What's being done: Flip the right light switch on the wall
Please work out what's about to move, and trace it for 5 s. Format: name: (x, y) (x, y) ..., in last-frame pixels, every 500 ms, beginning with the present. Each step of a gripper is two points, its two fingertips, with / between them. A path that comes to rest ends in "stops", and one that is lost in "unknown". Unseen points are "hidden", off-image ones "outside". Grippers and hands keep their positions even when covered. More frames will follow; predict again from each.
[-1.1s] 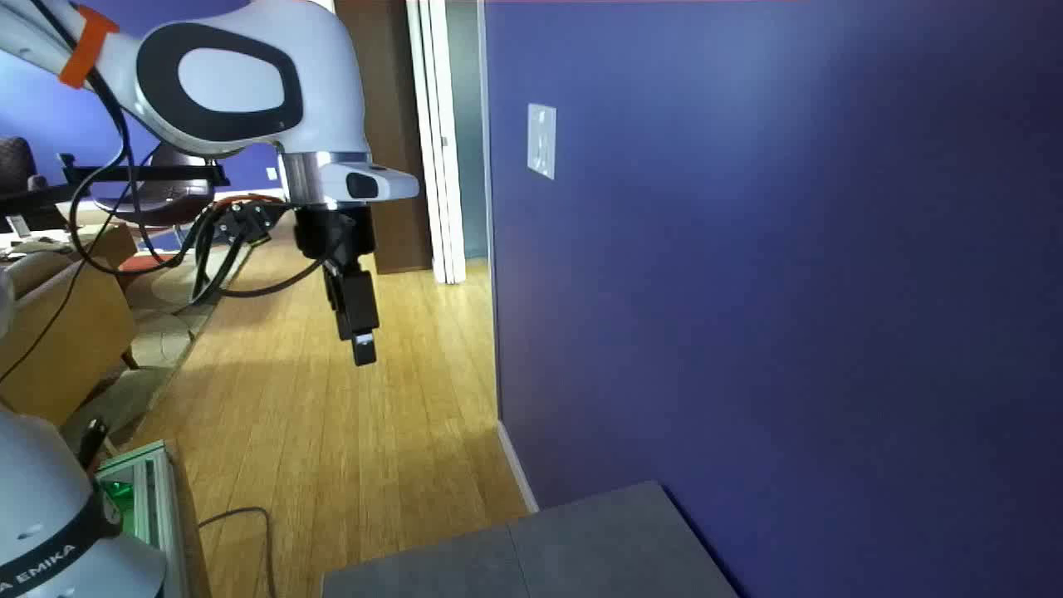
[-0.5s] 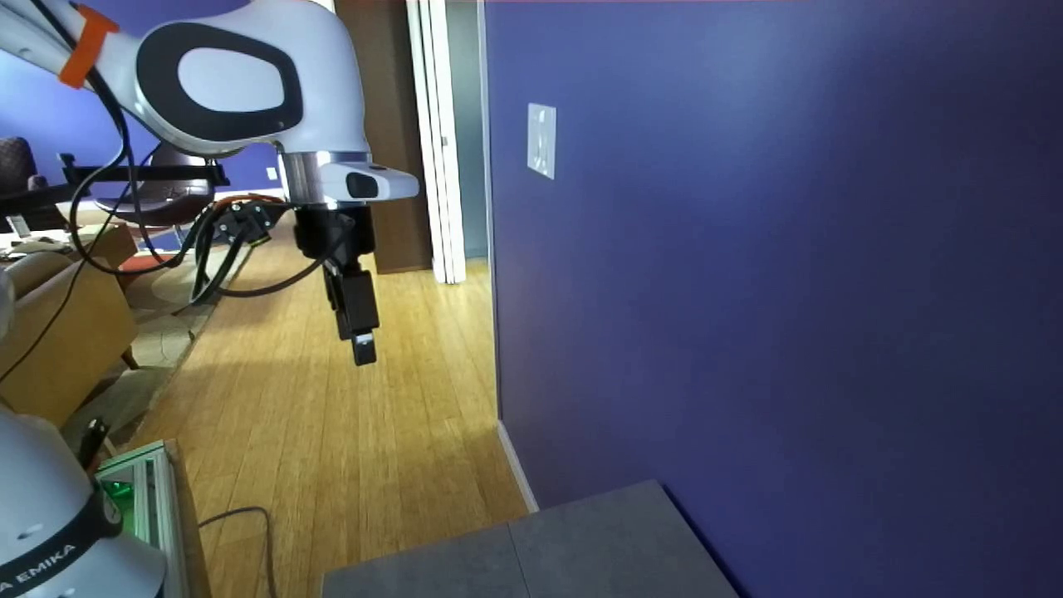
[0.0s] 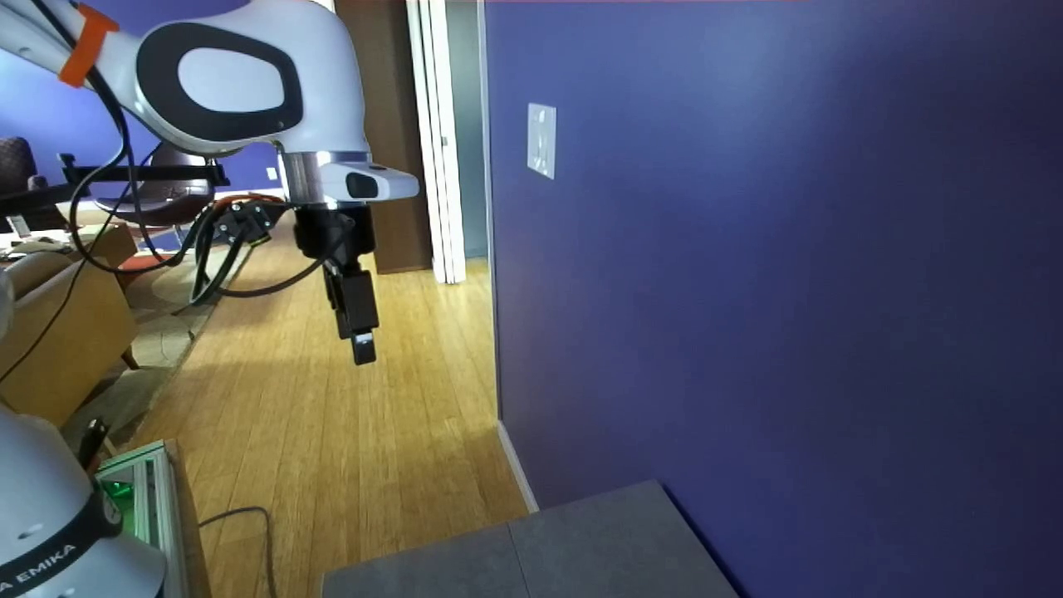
gripper: (368, 360)/(353, 338) (367, 316)/(355, 288) (384, 259)/(371, 230) (408, 206)/(399, 174) (444, 182)/(440, 161) (475, 157)/(475, 155) (496, 153)/(496, 152) (518, 153)/(518, 153) (526, 149)/(526, 148) (533, 154)/(533, 153) (538, 155)/(538, 155)

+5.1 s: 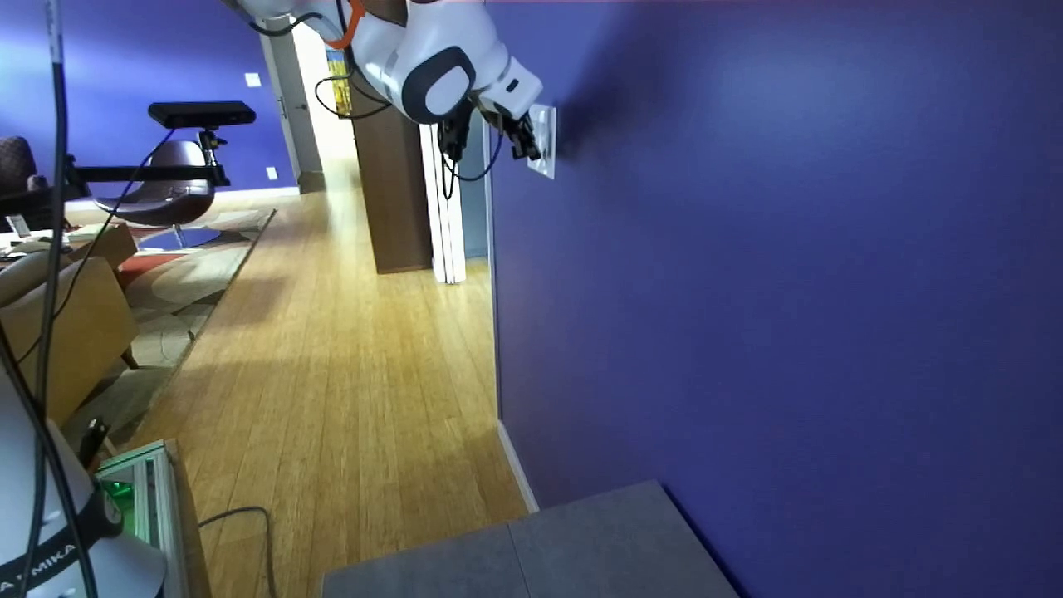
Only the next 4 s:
gripper: (536, 157)/(536, 157) (503, 173)/(503, 168) (462, 145)/(452, 134) (431, 99)/(409, 98) (410, 77)/(388, 80) stops

